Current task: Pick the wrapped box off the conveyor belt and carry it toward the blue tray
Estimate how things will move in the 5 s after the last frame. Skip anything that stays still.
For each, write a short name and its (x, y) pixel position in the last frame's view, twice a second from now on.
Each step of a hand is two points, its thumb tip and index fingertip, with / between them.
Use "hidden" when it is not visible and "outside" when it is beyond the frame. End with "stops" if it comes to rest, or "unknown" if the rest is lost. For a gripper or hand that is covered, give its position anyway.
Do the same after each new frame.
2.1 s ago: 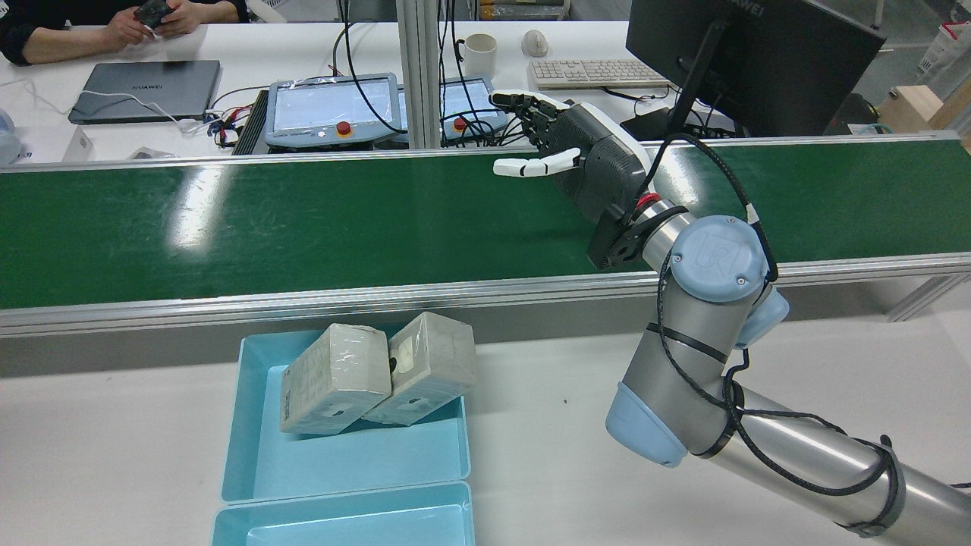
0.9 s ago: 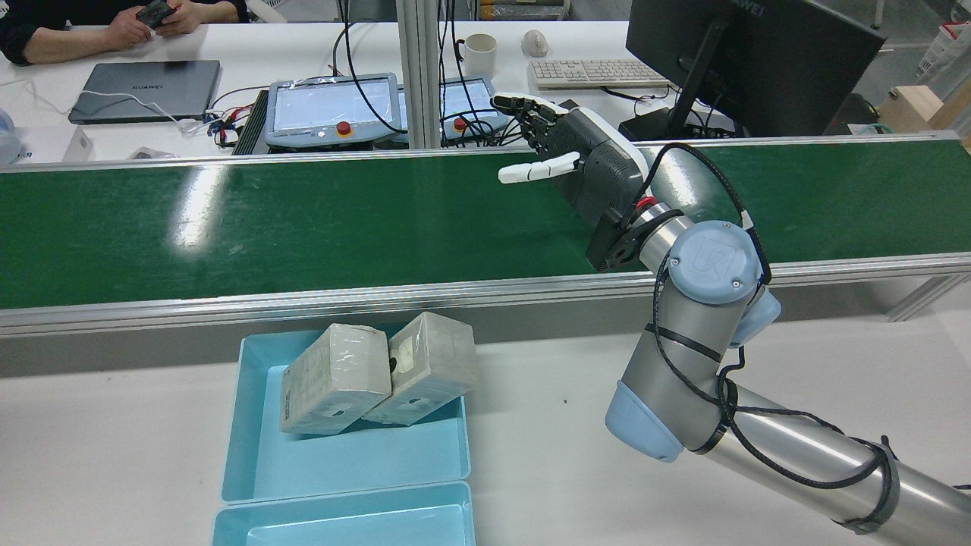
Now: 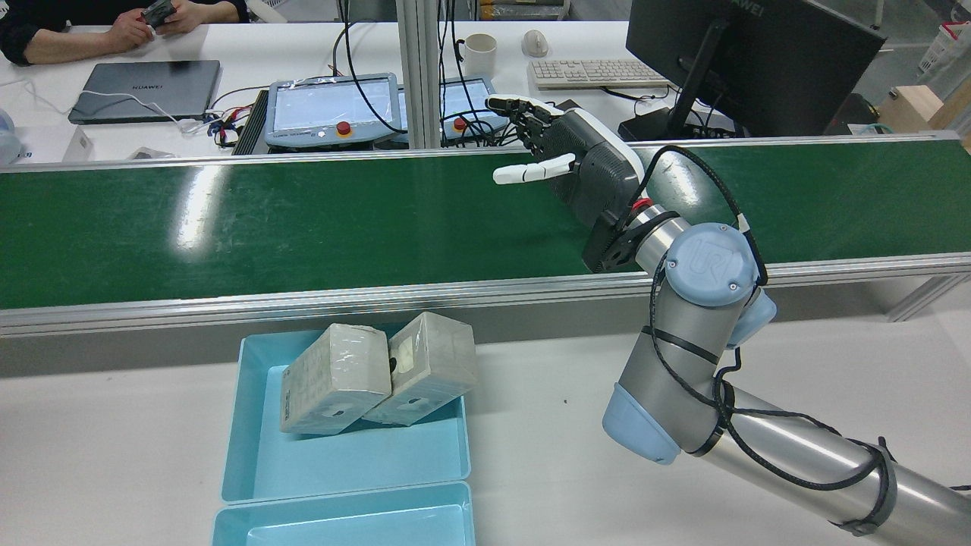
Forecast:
plastic-wrapped white box: hidden hidden hidden hidden (4, 215) (15, 207) (24, 202) (48, 198) (74, 195) (96, 194) (132, 192)
grey laptop: (146, 91) (146, 91) (146, 91) (146, 91) (146, 91) (144, 88) (140, 81) (143, 59) (132, 53) (126, 68) (125, 67)
black phone: (159, 12) (167, 15) (167, 15) (163, 13) (169, 11) (181, 11) (186, 9) (187, 7) (192, 17) (189, 17) (179, 13)
human hand on the left: (147, 11)/(155, 32) (156, 12)/(155, 30) (156, 12)/(155, 30) (152, 11)/(153, 31) (146, 32)/(155, 46) (139, 56)/(152, 62) (132, 40)/(141, 52) (129, 19)/(139, 28) (102, 16)/(110, 25) (88, 42)/(97, 53) (112, 29)/(120, 41)
human hand on the right: (173, 3)/(164, 21) (179, 5)/(168, 23) (179, 5)/(168, 23) (176, 3)/(167, 20) (182, 3)/(172, 19) (193, 3)/(182, 19) (197, 3)/(186, 18) (196, 3)/(183, 17) (201, 6)/(194, 24) (196, 4)/(191, 23) (190, 3)/(182, 19)

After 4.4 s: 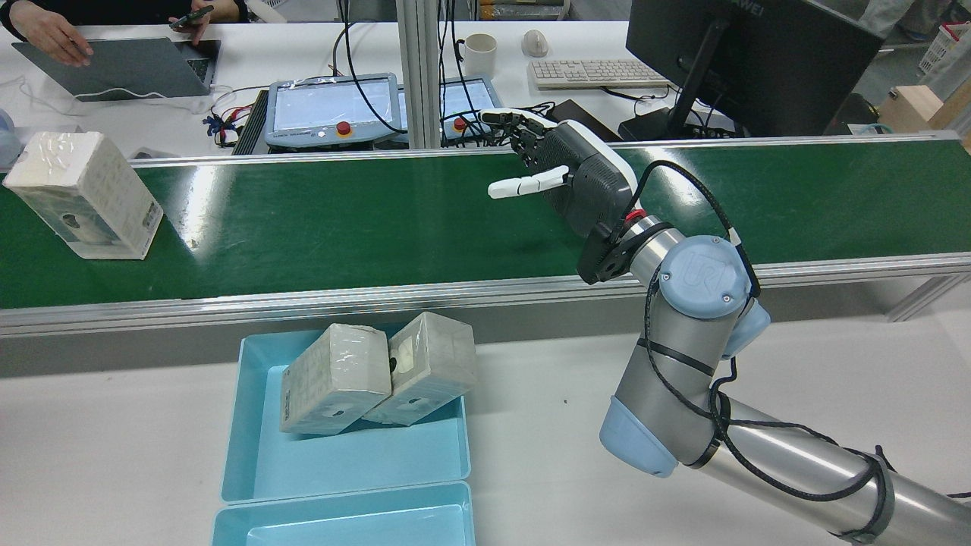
plastic-wrapped white box: (87, 194) (123, 193) (158, 191) (191, 189) (212, 189) (250, 186) (282, 185) (306, 185) (338, 183) (368, 181) (394, 180)
black phone: (191, 18) (181, 14) (172, 9) (163, 6) (158, 6) stops
human hand on the left: (82, 45)/(91, 56) (106, 32)/(115, 44) (130, 19)/(138, 32) (148, 9)/(157, 23) (145, 10)/(160, 23) stops
human hand on the right: (197, 5)/(193, 24) (191, 3)/(184, 20) (185, 2)/(176, 17) (179, 2)/(169, 14) (174, 2)/(165, 17) stops

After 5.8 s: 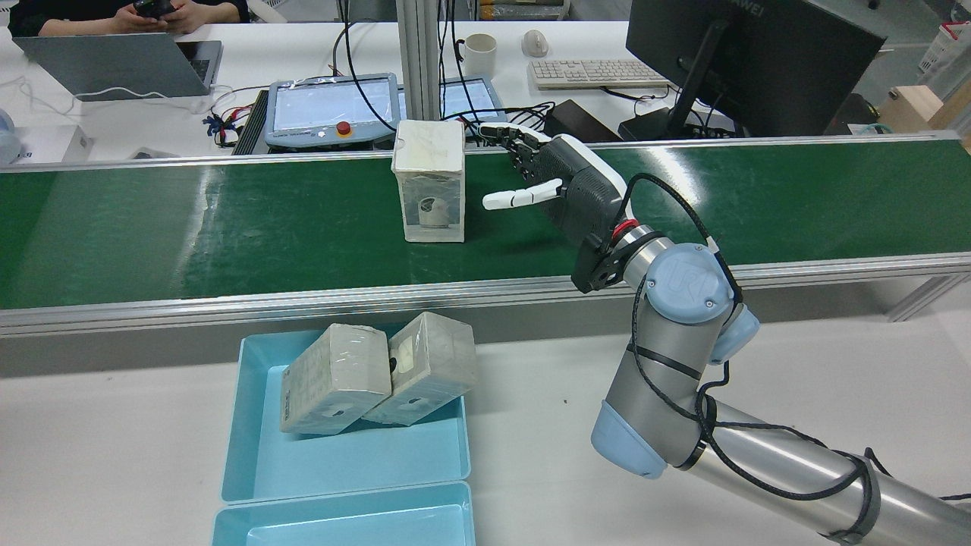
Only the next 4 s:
plastic-wrapped white box: (429, 179) (471, 177) (490, 179) (453, 192) (381, 212) (309, 233) (234, 302) (222, 297) (212, 281)
five-fingered robot hand: (484, 202)/(479, 127) (486, 202)/(481, 129) (488, 206)/(484, 137) (449, 225)/(442, 145) (385, 252)/(372, 154) (322, 279)/(301, 162) (248, 347)/(223, 231) (232, 329)/(217, 228) (225, 303)/(209, 209)

